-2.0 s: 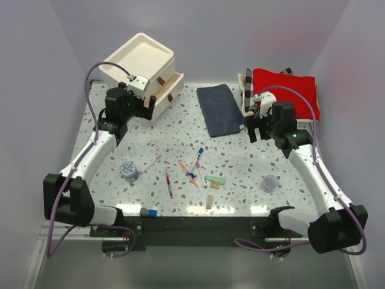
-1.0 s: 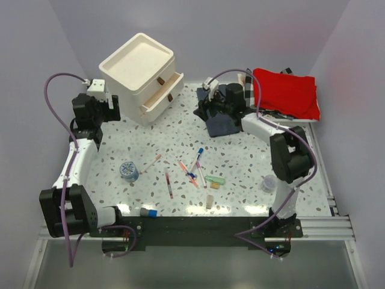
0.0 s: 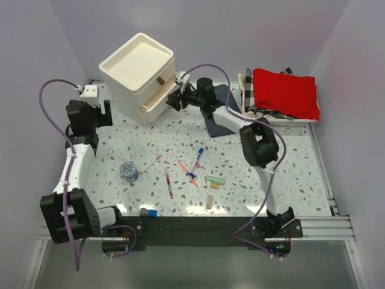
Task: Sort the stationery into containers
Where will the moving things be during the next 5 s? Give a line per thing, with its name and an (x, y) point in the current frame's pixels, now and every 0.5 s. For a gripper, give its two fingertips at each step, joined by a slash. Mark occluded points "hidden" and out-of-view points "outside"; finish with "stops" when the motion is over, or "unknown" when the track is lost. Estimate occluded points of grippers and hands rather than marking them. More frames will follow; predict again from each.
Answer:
cream middle drawer: (161, 97) (161, 97) (157, 95) (154, 94) stops
robot's left gripper: (86, 112)/(108, 112) (85, 113)/(107, 113) (86, 114)/(107, 114) (87, 116)/(108, 116) (88, 121)/(109, 120) (86, 121)/(107, 120) (85, 122)/(106, 121) (86, 123)/(107, 121) stops
robot's right gripper: (166, 102)/(171, 95) (166, 101)/(170, 96) (160, 98)/(163, 93) (164, 113)/(170, 107) (162, 107)/(168, 102) (162, 107)/(167, 103) (159, 108)/(163, 105) (163, 106)/(163, 106) (165, 117)/(170, 113) (160, 109)/(165, 105) (160, 107)/(163, 104)

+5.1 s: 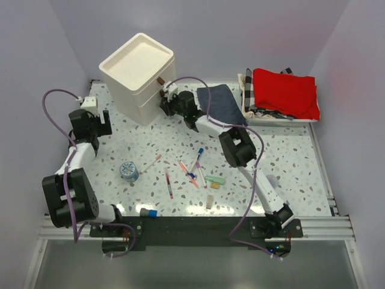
cream bottom drawer: (153, 107) (156, 108) (162, 110) (168, 113) (171, 116) stops
robot's left gripper: (87, 126)/(107, 124) (87, 127)/(107, 126) (87, 126)/(107, 124) (88, 124)/(108, 122) (90, 123)/(110, 122) (90, 121)/(111, 120) (87, 119)/(109, 119) (85, 118)/(108, 119) (86, 121)/(109, 122) stops
robot's right gripper: (160, 106)/(163, 103) (162, 106)/(162, 106) (172, 113)/(172, 113) (180, 119)/(180, 119) (186, 124)/(186, 124) (191, 132)/(196, 125) (220, 164)/(219, 156) (224, 182)/(223, 174) (220, 185)/(219, 177) (220, 181)/(220, 176) (219, 164)/(219, 159)

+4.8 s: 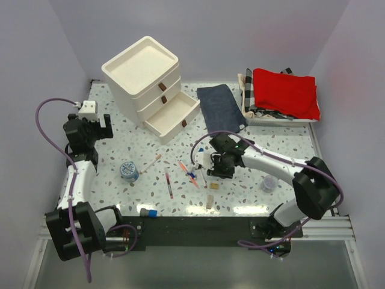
robot's left gripper: (87, 122)/(109, 123) (87, 121)/(110, 122) (85, 124)/(108, 123) (85, 126)/(108, 124) (86, 126)/(109, 125) (85, 126)/(108, 125) (85, 129)/(108, 128) (85, 129)/(108, 129) (85, 129)/(108, 129) (87, 131)/(110, 130) (84, 120)/(107, 120)
robot's right gripper: (222, 177)/(222, 171) (198, 136)/(199, 131) (180, 121)/(181, 115) (175, 118)/(176, 113) (180, 121)/(182, 111) (212, 156)/(214, 146) (221, 180)/(221, 170) (214, 187)/(214, 176) (212, 191)/(211, 181) (211, 180)/(211, 177) (182, 123)/(183, 120)

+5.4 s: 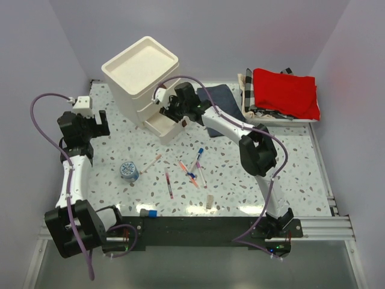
cream bottom drawer: (172, 117) (172, 117) (172, 117) (172, 117) (172, 117) (172, 117) (172, 117) (172, 117) (172, 117) (168, 116) (164, 116)
long beige eraser: (209, 202) (209, 202) (209, 202) hidden hidden hidden hidden hidden (170, 123) (166, 120) (161, 117)
robot's left gripper: (84, 122)/(106, 122) (83, 121)/(106, 120) (87, 124)/(110, 124) (87, 124)/(110, 125) (88, 128)/(111, 128) (88, 130)/(110, 130) (86, 121)/(109, 122) (87, 122)/(109, 122) (79, 105)/(96, 103) (87, 100)/(87, 100) (89, 103)/(89, 103)
robot's right gripper: (168, 116)/(171, 109) (183, 128)/(185, 118) (221, 184)/(212, 178) (218, 197)/(210, 194) (214, 202)/(204, 200) (203, 187)/(201, 186) (176, 126)/(176, 124) (168, 119)/(170, 111) (190, 119)/(190, 119) (185, 122)/(185, 122) (175, 104)/(175, 104)

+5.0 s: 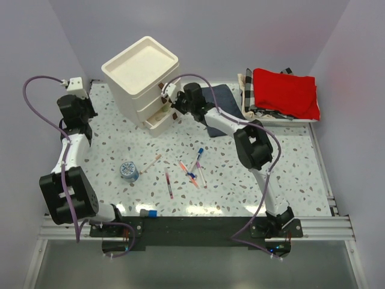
robot's left gripper: (89, 103)/(89, 103) (90, 106)/(90, 106) (91, 107)/(91, 107) (91, 109)/(91, 109) (89, 111)/(94, 111) (83, 115)/(105, 112) (84, 117)/(105, 114) stops
robot's right gripper: (175, 104)/(175, 104) (180, 107)/(180, 107) (178, 109)/(178, 109) (173, 104)/(173, 104) (174, 112)/(178, 108) (167, 105)/(175, 99) (162, 103)/(170, 98) (159, 101)/(164, 97) (163, 101)/(163, 101) (168, 108)/(170, 106) (161, 104)/(168, 99)

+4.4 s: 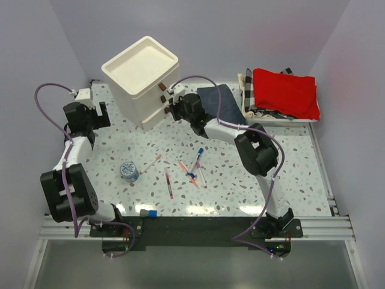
robot's right gripper: (169, 108)/(169, 108) (162, 105)/(168, 100) (161, 102)/(165, 99) (164, 101)/(164, 101) (165, 106)/(165, 106) (163, 109)/(168, 104) (160, 99)/(165, 95) (159, 98)/(164, 94) (160, 99)/(164, 96) (161, 101)/(166, 97) (162, 102)/(166, 98)

